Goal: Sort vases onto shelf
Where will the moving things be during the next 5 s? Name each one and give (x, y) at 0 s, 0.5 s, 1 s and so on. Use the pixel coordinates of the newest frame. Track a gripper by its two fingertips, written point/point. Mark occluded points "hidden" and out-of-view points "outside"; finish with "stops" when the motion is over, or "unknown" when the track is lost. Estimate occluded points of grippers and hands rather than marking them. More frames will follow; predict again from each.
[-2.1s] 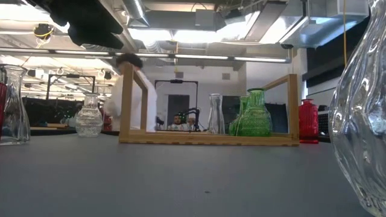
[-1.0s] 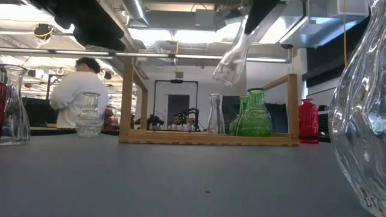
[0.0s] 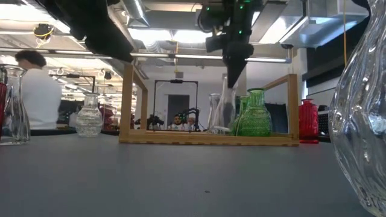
clear smooth tapered vase: (226, 105) (224, 108) (223, 111) stops
robot's left gripper: (133, 60)/(133, 51) (133, 60)/(133, 50) (133, 60)/(133, 50) (133, 60)/(133, 50) (134, 59)/(134, 49) (136, 56)/(136, 45) (143, 52)/(140, 34) (155, 58)/(154, 33) (154, 47)/(149, 20) (154, 49)/(148, 22) (153, 49)/(147, 23)
robot's right gripper: (230, 87)/(230, 87) (226, 98)/(226, 98) (225, 99)/(225, 98) (226, 86)/(225, 85) (248, 45)/(243, 51) (325, 24)/(316, 35) outside outside outside outside outside/(329, 25)

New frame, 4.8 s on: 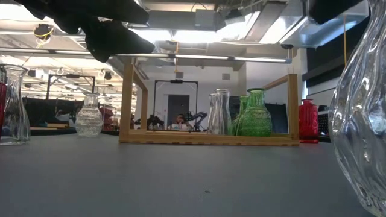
clear rippled teardrop vase: (369, 115) (368, 114) (360, 98) (330, 77) (259, 51) (233, 52) (228, 81) (227, 113) (227, 116) stops
robot's left gripper: (154, 49)/(148, 22) (153, 51)/(148, 24) (153, 51)/(148, 25) (153, 51)/(148, 24) (154, 50)/(149, 25) (157, 46)/(152, 19) (168, 54)/(167, 34) (175, 58)/(171, 38) (177, 53)/(172, 35) (178, 52)/(173, 33) (180, 40)/(176, 18)
robot's right gripper: outside/(320, 16) outside/(318, 38) outside/(333, 26) (325, 15)/(291, 28) (262, 11)/(250, 18) (227, 39)/(225, 40) (220, 84)/(221, 84) (221, 97)/(222, 96) (222, 104)/(223, 104) (221, 104)/(222, 103) (225, 50)/(223, 54)

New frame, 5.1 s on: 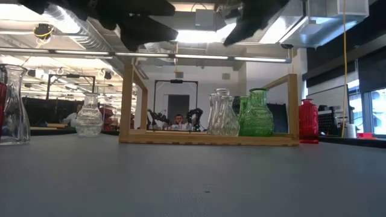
clear round embossed vase: (89, 116) (89, 116) (89, 116) (89, 116) (89, 116) (89, 116) (89, 116) (89, 116) (89, 116) (91, 111) (105, 69)
robot's left gripper: (178, 36)/(174, 14) (141, 48)/(147, 43) (111, 53)/(120, 54) (94, 65)/(105, 69) (92, 75)/(106, 79) (87, 91)/(101, 94) (90, 87)/(104, 89) (86, 93)/(100, 95) (86, 101)/(99, 103) (88, 99)/(98, 101) (99, 58)/(108, 58)
robot's right gripper: (227, 40)/(224, 44) outside outside outside outside outside outside outside outside outside outside

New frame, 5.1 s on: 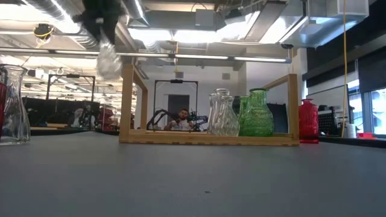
clear round embossed vase: (108, 58) (154, 52) (182, 78) (190, 105) (192, 113) (192, 116) stops
robot's left gripper: (104, 47)/(113, 46) (152, 37)/(159, 32) (180, 61)/(187, 59) (187, 98)/(194, 97) (190, 100)/(197, 99) (190, 102)/(199, 101) (189, 80)/(198, 78) (172, 45)/(175, 35) outside outside outside
robot's right gripper: outside outside (254, 6)/(241, 14) (263, 16)/(246, 23) (258, 22)/(242, 28) (259, 22)/(242, 28) (259, 23)/(242, 28) (268, 22)/(249, 28) outside/(241, 10) outside outside

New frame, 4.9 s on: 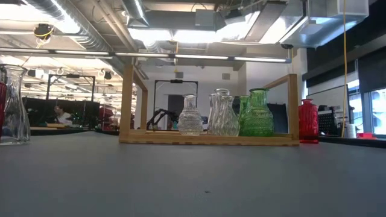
clear cut-glass conical vase: hidden hidden hidden hidden hidden hidden hidden (246, 51) (216, 69) (196, 88) (193, 108)
robot's right gripper: outside outside outside outside outside outside (321, 27)/(308, 36) (256, 5)/(250, 12) (212, 40)/(212, 42) (198, 72)/(200, 73) (194, 92)/(195, 92)

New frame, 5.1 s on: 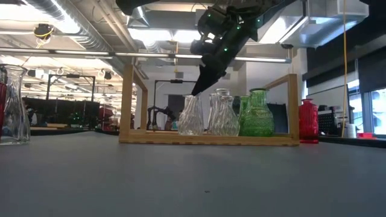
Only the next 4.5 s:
clear flared square-based vase: (13, 105) (13, 105) (13, 105) (13, 105) (13, 105) (13, 105) (13, 105) (13, 105) (14, 105) (41, 90)
robot's left gripper: outside outside outside (163, 15)/outside (122, 26)/(120, 14) (44, 55)/(43, 49) (17, 72)/(14, 70) (18, 82)/(15, 81) (18, 82)/(13, 81) (50, 65)/(45, 60)
robot's right gripper: (194, 94)/(195, 94) (193, 95)/(195, 94) (192, 86)/(195, 86) (211, 58)/(208, 61) (229, 71)/(223, 69) (242, 60)/(232, 61) (241, 60)/(232, 62) (241, 60)/(232, 62) (244, 63)/(234, 64) (258, 94)/(245, 90)

